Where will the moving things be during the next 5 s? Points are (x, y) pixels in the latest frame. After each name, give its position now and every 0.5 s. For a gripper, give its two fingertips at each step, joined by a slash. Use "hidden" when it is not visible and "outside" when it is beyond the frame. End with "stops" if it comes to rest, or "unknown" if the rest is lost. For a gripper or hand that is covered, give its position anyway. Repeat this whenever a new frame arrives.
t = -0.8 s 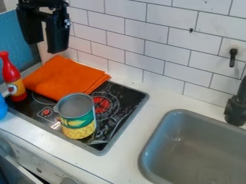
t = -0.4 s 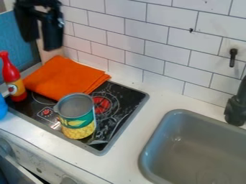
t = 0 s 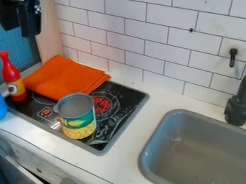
red ketchup bottle: (13, 79) (13, 79) (13, 79) (13, 79) (13, 79) (13, 79) (13, 79) (13, 79) (12, 78) (28, 60) (67, 50)
black robot gripper: (11, 28)/(31, 35) (4, 29)/(20, 36) (0, 33)/(13, 40) (0, 39)/(11, 47) (0, 42)/(3, 50) (0, 49)/(7, 57) (0, 52)/(8, 61) (0, 56)/(8, 63) (0, 57)/(6, 61) (15, 37)/(21, 41) (53, 27)/(61, 31)

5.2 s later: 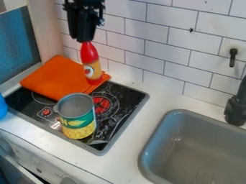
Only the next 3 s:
red ketchup bottle: (90, 60) (109, 73) (114, 77) (113, 79) stops
black robot gripper: (77, 36)/(85, 40) (99, 50)/(107, 54) (105, 56)/(113, 60) (106, 60)/(115, 66) (105, 61)/(121, 71) (85, 44)/(104, 54) (62, 33)/(83, 43)

